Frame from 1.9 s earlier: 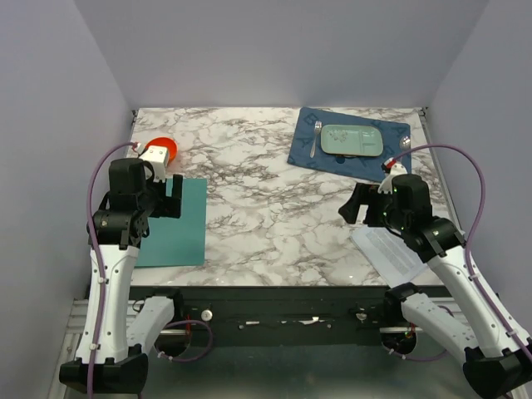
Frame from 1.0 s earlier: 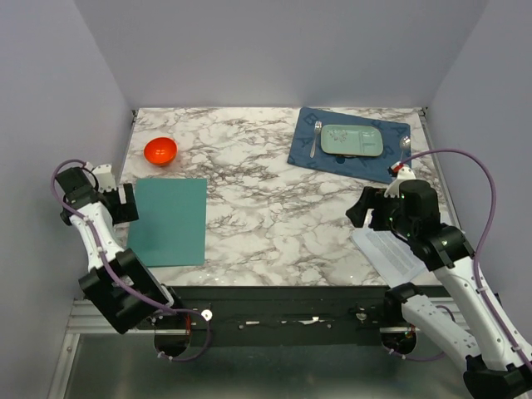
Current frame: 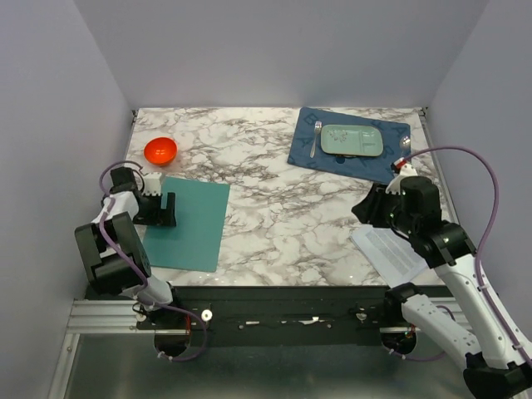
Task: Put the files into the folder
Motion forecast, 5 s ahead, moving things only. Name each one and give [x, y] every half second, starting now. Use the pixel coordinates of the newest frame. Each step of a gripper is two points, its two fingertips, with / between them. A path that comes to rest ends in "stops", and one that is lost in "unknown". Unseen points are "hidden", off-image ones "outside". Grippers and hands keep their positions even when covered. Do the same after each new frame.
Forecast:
teal folder: [187, 224] [210, 224] [214, 224] [214, 224] [224, 225] [255, 227] [260, 226] stops
robot's left gripper: [149, 222]/[174, 223] [177, 208]/[200, 213] [153, 196]/[177, 199] [140, 223]/[162, 232] [158, 216]/[178, 233] [199, 224]/[213, 246] [218, 210]/[236, 229] [187, 177]/[212, 188] [192, 173]/[216, 182] [194, 176]/[216, 187] [194, 189]/[214, 202]
robot's right gripper: [353, 208]/[363, 209] [301, 236]/[311, 235] [254, 239]/[268, 240] [249, 236]/[263, 237] [262, 231]/[276, 233] [287, 249]/[302, 254] [289, 260]/[303, 267] [267, 264]/[280, 273] [259, 266]/[268, 275] [269, 262]/[275, 272] [266, 256]/[269, 265]

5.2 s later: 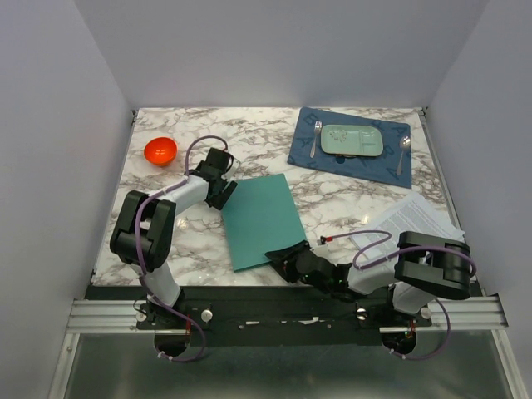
teal folder: [262, 223] [266, 212] [266, 206] [258, 214] [247, 225] [243, 231] [243, 231] [243, 231] [243, 231] [259, 232] [260, 233]
robot's left gripper: [194, 190]/[214, 203] [199, 196]/[217, 212] [147, 160]/[177, 170] [121, 188]/[149, 186] [125, 194]/[152, 192] [125, 196]/[153, 195] [127, 201]/[155, 201] [133, 205]/[160, 206] [146, 207]/[172, 209] stops
robot's right gripper: [266, 253]/[269, 261] [269, 243]/[269, 243] [266, 234]/[266, 234] [256, 247]/[256, 247] [224, 281]/[233, 273] [241, 263]/[263, 251] [237, 227]/[259, 220] [243, 233]/[263, 228] [249, 231]/[262, 229] [266, 236]/[274, 238] [267, 235]/[275, 236]

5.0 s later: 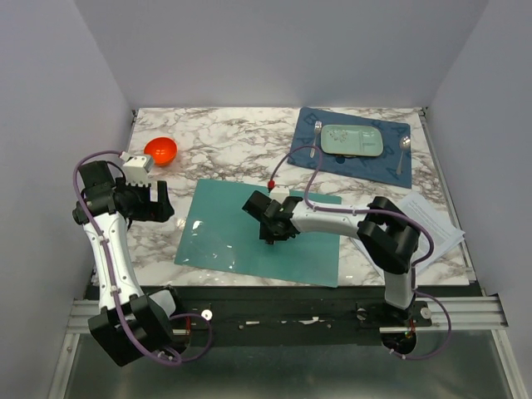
printed paper sheet: [407, 236] [407, 236] [407, 236] [407, 236] [407, 236] [407, 236] [407, 236] [403, 238] [373, 236] [325, 232] [312, 231]
printed paper sheet: [407, 239] [407, 239] [407, 239] [407, 239] [407, 239] [407, 239] [407, 239] [403, 240] [374, 237] [326, 233] [313, 232]
robot's left gripper: [147, 207]/[173, 210] [145, 207]/[172, 211] [144, 208]/[171, 212] [143, 208]/[170, 213] [143, 209]/[171, 213] [161, 206]/[185, 212] [168, 205]/[192, 212] [165, 207]/[190, 215] [164, 209]/[189, 217] [162, 209]/[187, 217] [159, 208]/[184, 217]
robot's right gripper: [267, 235]/[275, 236] [268, 236]/[283, 234] [316, 222]/[330, 225] [348, 234]/[362, 237] [349, 230]/[361, 233] [352, 239]/[363, 241] [352, 237]/[360, 238] [354, 236]/[354, 236] [327, 232]/[327, 232] [274, 251]/[274, 251] [294, 211]/[320, 212]

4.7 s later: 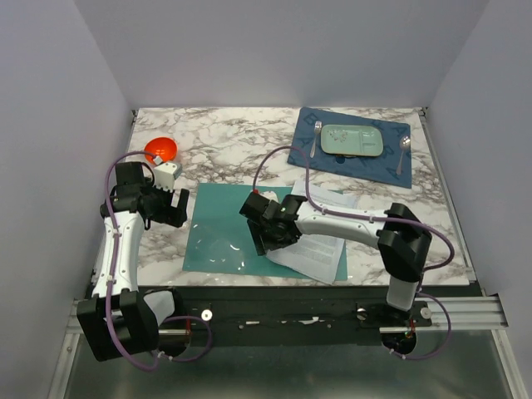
printed paper sheet: [312, 231] [312, 231] [312, 231] [312, 231] [310, 231] [307, 230] [296, 220] [271, 206] [248, 206] [251, 219] [252, 216]
robot's left gripper: [161, 209]/[186, 217] [159, 209]/[184, 218] [157, 210]/[183, 218] [157, 210]/[183, 218] [156, 210]/[182, 219] [156, 210]/[182, 219] [156, 210]/[182, 219] [155, 210]/[182, 219] [155, 213]/[182, 222] [155, 214]/[181, 224] [153, 228]/[177, 240]
robot's right gripper: [263, 251]/[282, 245] [322, 205]/[346, 210] [339, 202]/[355, 208] [338, 209]/[353, 215] [338, 213]/[348, 217] [340, 218]/[342, 219] [331, 196]/[331, 196] [282, 180]/[282, 180] [259, 179]/[259, 179] [261, 189]/[261, 189] [267, 194]/[267, 194]

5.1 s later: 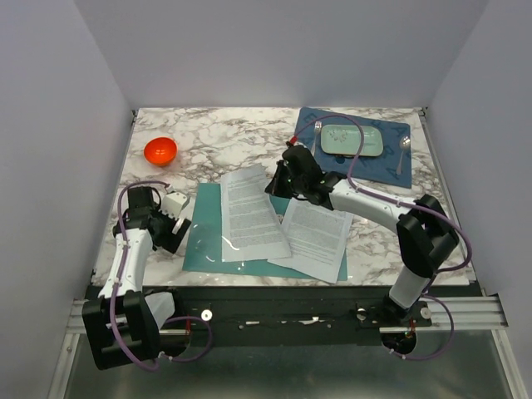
printed paper sheet: [252, 215] [237, 216] [234, 223] [235, 225] [235, 225] [230, 225] [225, 224] [226, 231] stops
robot's left gripper: [153, 231]/[177, 244] [152, 232]/[176, 246] [152, 233]/[176, 246] [152, 232]/[175, 246] [151, 230]/[175, 244] [151, 229]/[174, 243] [151, 231]/[174, 245] [151, 230]/[174, 244] [151, 230]/[174, 244] [151, 230]/[174, 244] [149, 212]/[173, 227]
robot's right gripper: [267, 190]/[267, 190] [254, 187]/[254, 187] [253, 202]/[257, 203] [256, 211]/[268, 213] [265, 219]/[265, 219] [255, 220]/[255, 220] [249, 215]/[249, 215] [252, 230]/[252, 230] [244, 222]/[244, 222] [246, 228]/[247, 228] [254, 229]/[266, 231]

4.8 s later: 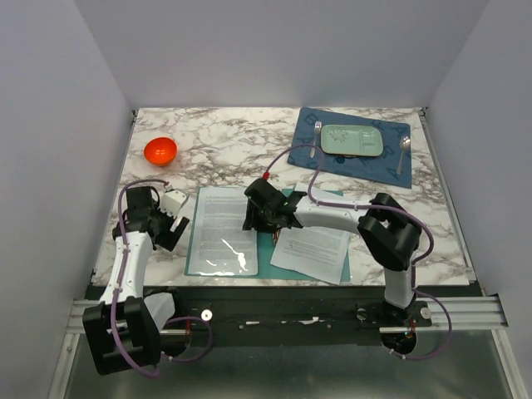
teal folder: [269, 234] [269, 234] [270, 234] [272, 233] [273, 231] [273, 231] [273, 231] [273, 231] [273, 232] [278, 234] [282, 235]
printed paper sheet: [224, 231] [224, 231] [226, 232] [228, 226] [229, 221] [228, 221] [228, 221] [228, 221] [228, 221] [235, 221] [238, 222]
printed paper sheet: [315, 234] [315, 234] [317, 234] [321, 235] [324, 236] [324, 236] [322, 237] [322, 237] [324, 237] [332, 241] [337, 244]
robot's left gripper: [149, 225]/[173, 239] [177, 207]/[199, 225] [194, 220]/[213, 238] [192, 215]/[210, 234] [186, 214]/[205, 233] [196, 196]/[218, 215] [230, 211]/[246, 228] [248, 223]/[259, 232] [260, 220]/[269, 226] [272, 222]/[281, 230] [271, 228]/[284, 241]
robot's right gripper: [244, 228]/[257, 230] [264, 243]/[272, 244] [266, 250]/[270, 251] [276, 254]/[279, 255] [276, 250]/[279, 250] [282, 237]/[286, 238] [279, 239]/[282, 240] [279, 240]/[282, 240] [284, 242]/[285, 243] [289, 245]/[290, 245] [296, 245]/[297, 245]

